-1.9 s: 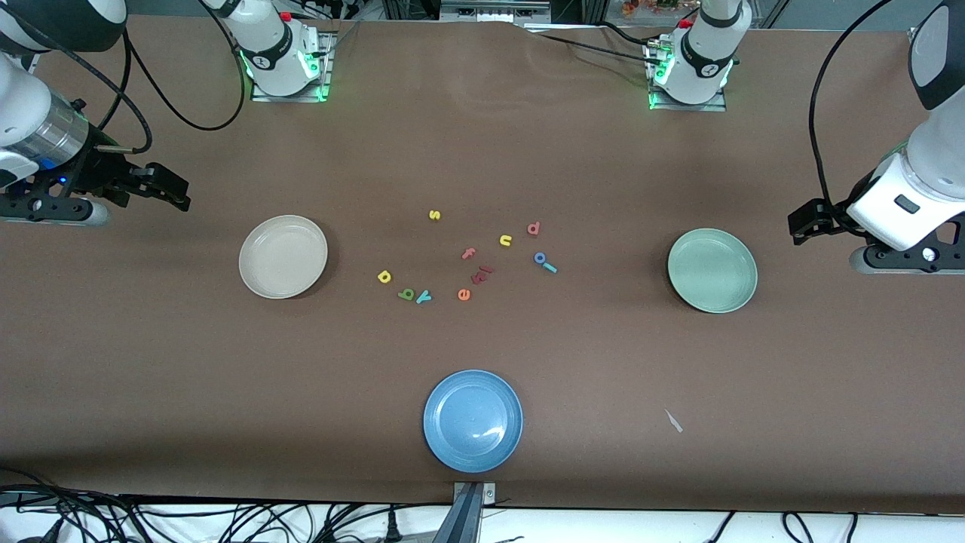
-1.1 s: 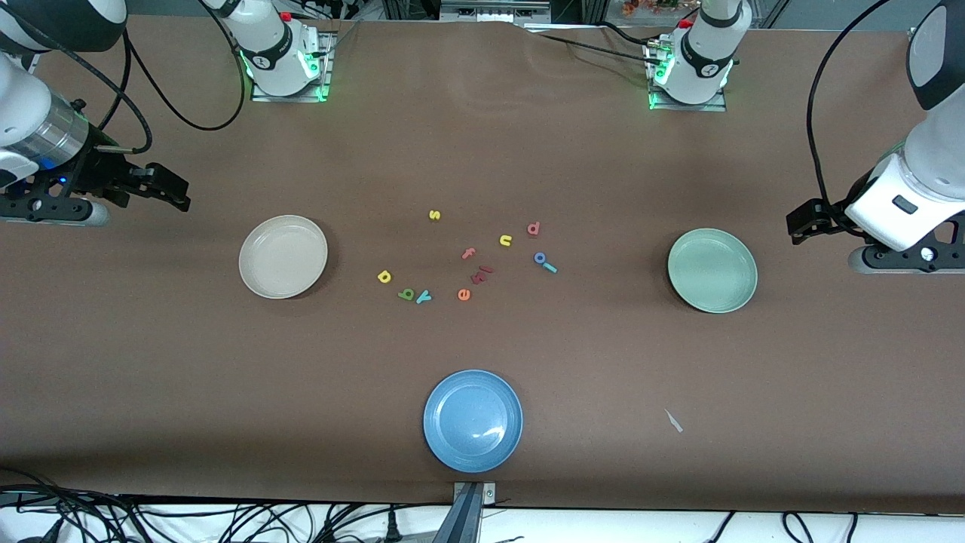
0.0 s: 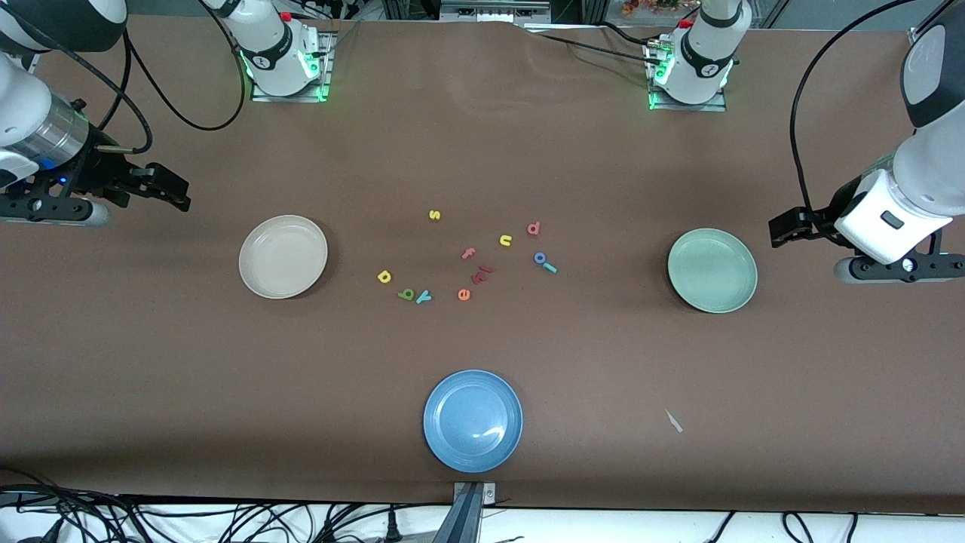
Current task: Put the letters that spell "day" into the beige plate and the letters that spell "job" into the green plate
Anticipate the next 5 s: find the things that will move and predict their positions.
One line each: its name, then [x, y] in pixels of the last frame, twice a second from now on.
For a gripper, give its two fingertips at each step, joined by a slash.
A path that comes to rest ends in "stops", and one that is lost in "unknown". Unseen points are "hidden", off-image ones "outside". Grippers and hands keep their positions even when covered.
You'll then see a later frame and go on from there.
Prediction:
robot's left gripper: [774, 241]/[835, 238] [774, 241]/[834, 239] [774, 241]/[834, 239] [772, 243]/[832, 241] [770, 244]/[830, 242] [770, 244]/[829, 242] [770, 244]/[829, 242] [770, 244]/[829, 242] [770, 244]/[829, 242] [730, 251]/[785, 246] [636, 293]/[678, 272]
robot's right gripper: [131, 203]/[186, 207] [131, 203]/[186, 207] [131, 203]/[186, 207] [131, 203]/[186, 207] [131, 203]/[186, 207] [131, 203]/[186, 207] [131, 203]/[186, 207] [131, 203]/[186, 207] [131, 203]/[187, 207] [201, 218]/[253, 220] [314, 230]/[351, 256]

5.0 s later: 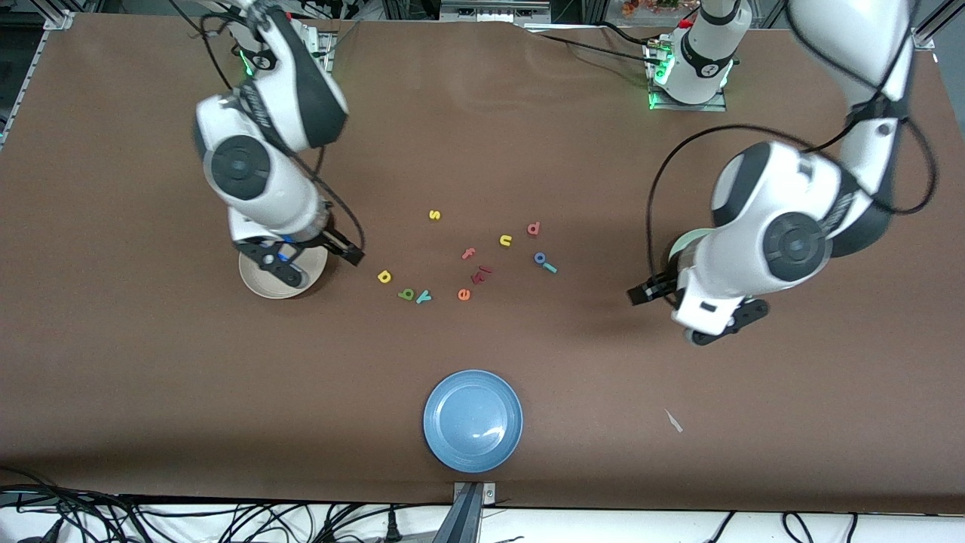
robot's left gripper: [636, 293]/[678, 272] [577, 315]/[606, 284] [557, 305]/[583, 274] [556, 304]/[580, 272] [555, 304]/[579, 273] [551, 303]/[575, 272] [547, 295]/[568, 265] [541, 283]/[559, 259] [544, 275]/[552, 265] [551, 271]/[553, 269] [633, 269]/[636, 267]
robot's right gripper: [314, 230]/[351, 256] [380, 247]/[399, 282] [417, 277]/[429, 311] [424, 283]/[434, 312] [421, 286]/[430, 313] [424, 295]/[428, 305] [419, 295]/[423, 305] [357, 297]/[364, 307] [287, 268]/[297, 276] [274, 248]/[287, 257] [279, 248]/[313, 266]

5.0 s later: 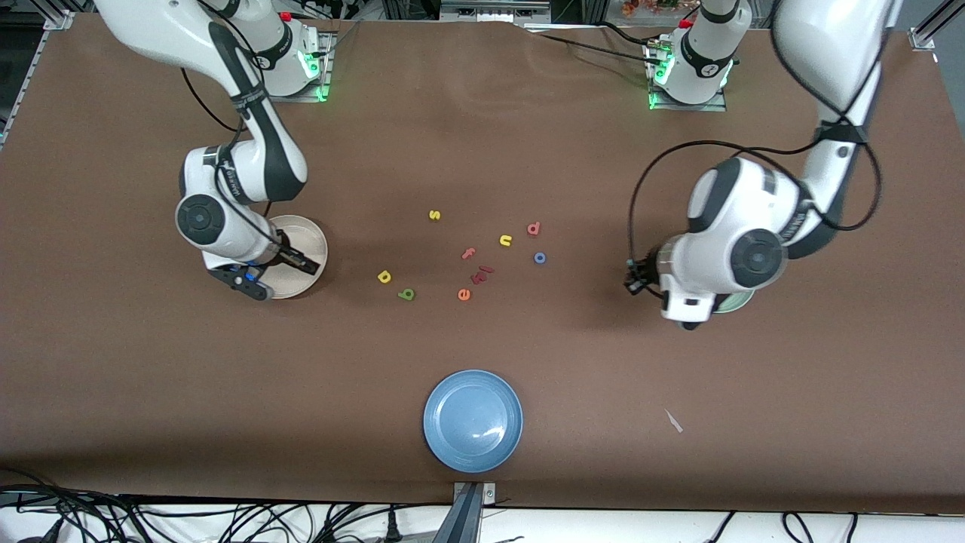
robot's left gripper: [633, 269]/[636, 267] [694, 272]/[696, 270] [711, 279]/[713, 278] [707, 294]/[727, 283] [663, 295]/[701, 275] [594, 274]/[631, 253] [538, 270]/[569, 248] [528, 265]/[554, 246] [527, 261]/[548, 245] [530, 260]/[544, 249] [533, 259]/[540, 253]
robot's right gripper: [279, 248]/[313, 266] [335, 249]/[372, 261] [367, 262]/[395, 275] [370, 267]/[395, 279] [374, 272]/[391, 280] [374, 280]/[384, 285] [313, 273]/[325, 277] [288, 243]/[300, 246] [277, 237]/[309, 246] [317, 248]/[354, 263] [379, 271]/[413, 288]

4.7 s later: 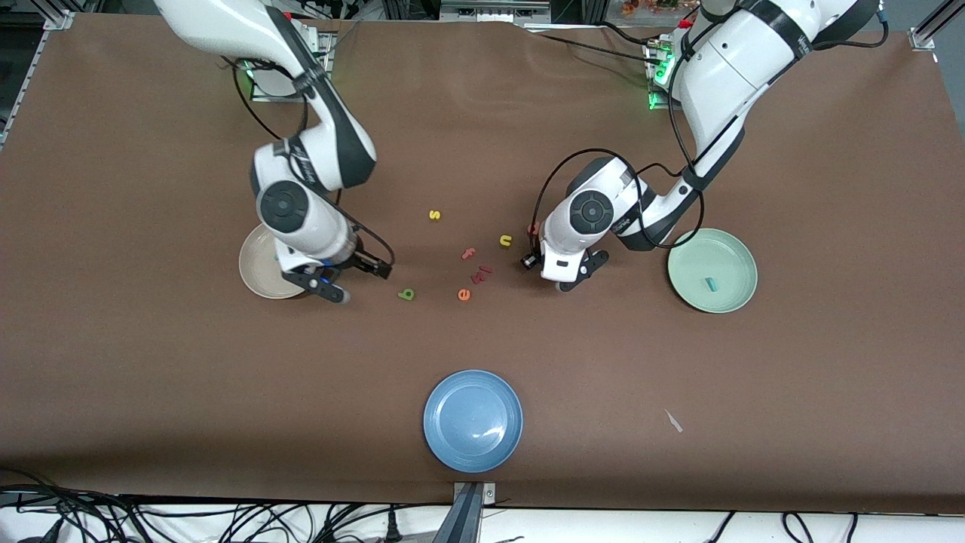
green letter d: [406, 294] hidden hidden hidden hidden hidden hidden hidden hidden hidden [299, 267]
robot's left gripper: [532, 258]/[540, 252] [540, 268]/[547, 262] [639, 282]/[647, 276] [702, 275]/[711, 270] [701, 269]/[716, 262] [642, 262]/[679, 244] [546, 232]/[584, 217] [517, 216]/[554, 204] [511, 215]/[547, 203] [508, 218]/[544, 208] [521, 235]/[553, 226]
robot's right gripper: [346, 257]/[382, 273] [391, 280]/[424, 297] [400, 292]/[417, 302] [403, 294]/[414, 300] [387, 299]/[399, 304] [320, 289]/[333, 293] [270, 261]/[282, 264] [290, 260]/[313, 265] [281, 261]/[318, 268] [238, 269]/[284, 274] [183, 272]/[236, 278]

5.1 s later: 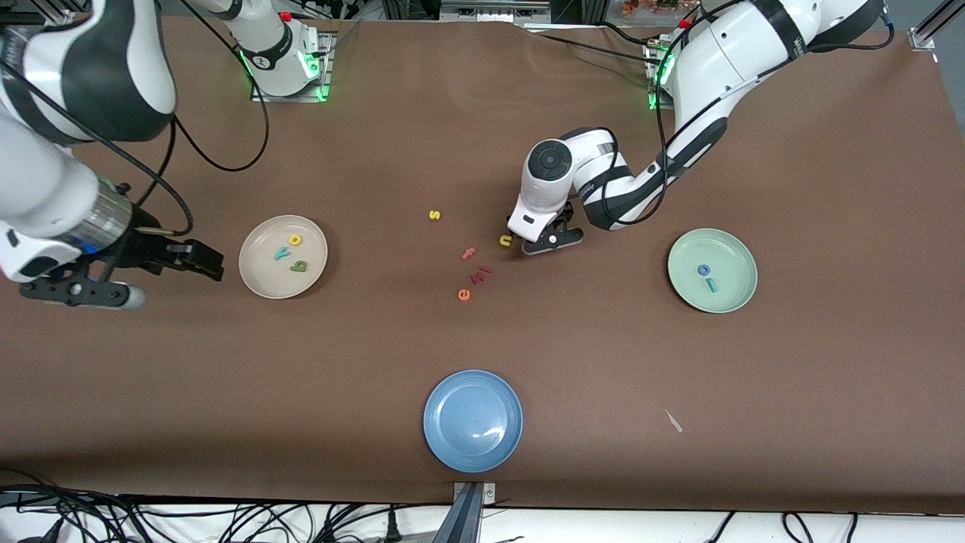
robot's left gripper: [521, 233]/[551, 226] [524, 231]/[543, 226] [528, 230]/[538, 228] [544, 246]/[554, 242] [650, 276]/[660, 271] [714, 278]/[724, 273] [724, 297]/[752, 282] [776, 313]/[821, 292] [798, 313]/[851, 299] [814, 309]/[870, 296] [838, 285]/[895, 278]
robot's right gripper: [163, 269]/[217, 274] [158, 254]/[216, 255] [132, 211]/[189, 210] [124, 206]/[180, 207] [130, 213]/[186, 213] stops

